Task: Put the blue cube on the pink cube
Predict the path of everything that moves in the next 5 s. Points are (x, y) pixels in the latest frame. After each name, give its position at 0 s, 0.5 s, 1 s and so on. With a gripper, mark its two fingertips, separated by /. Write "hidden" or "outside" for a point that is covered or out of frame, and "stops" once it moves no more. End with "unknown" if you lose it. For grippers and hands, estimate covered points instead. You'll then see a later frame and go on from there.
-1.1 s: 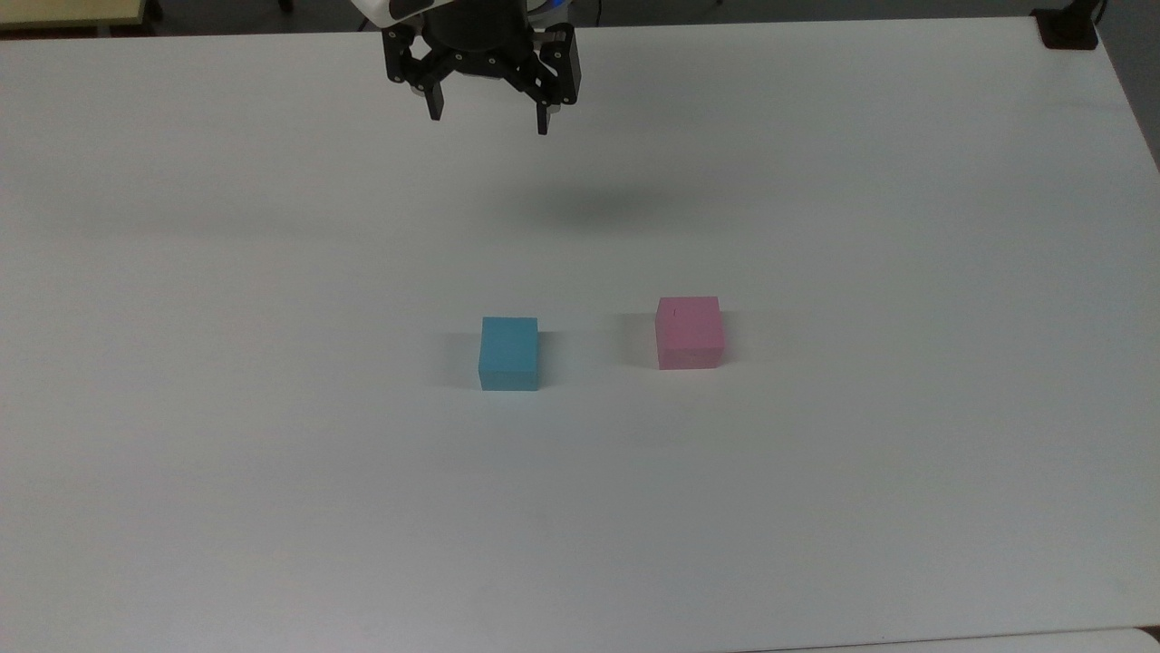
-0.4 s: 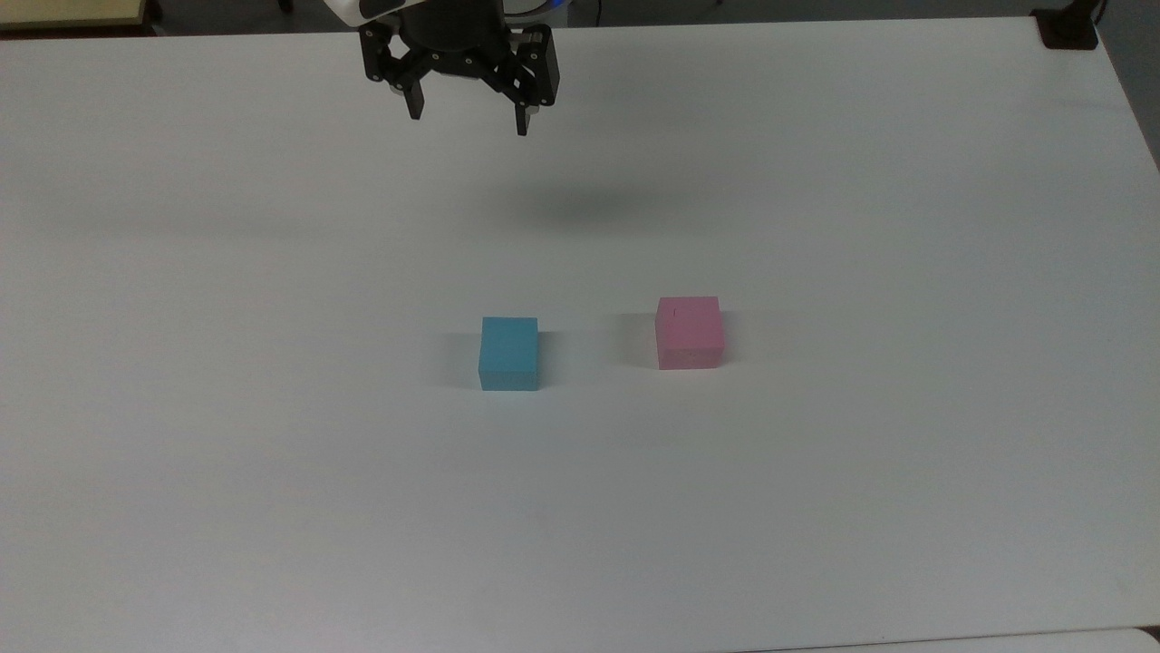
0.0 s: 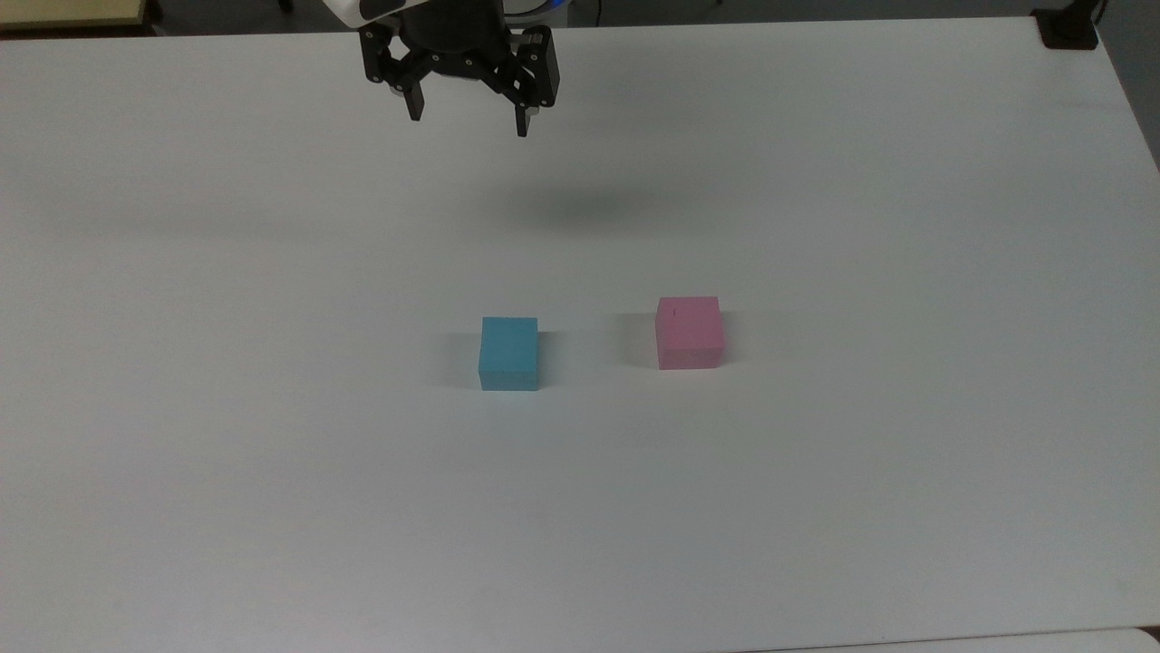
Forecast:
blue cube: (509, 354) (509, 354) (509, 354) (509, 354) (506, 350) (504, 352) (504, 352) (523, 349) (610, 326) (684, 314) (699, 313)
gripper: (420, 113)/(519, 128) (426, 177)/(522, 190) (479, 301)/(566, 309) (452, 330)/(534, 339) (480, 344)/(541, 349) (451, 324)/(533, 333) (461, 337)/(540, 346) (481, 347)/(531, 352) (591, 321)/(643, 324) (661, 306)/(714, 310) (652, 298)/(737, 305)

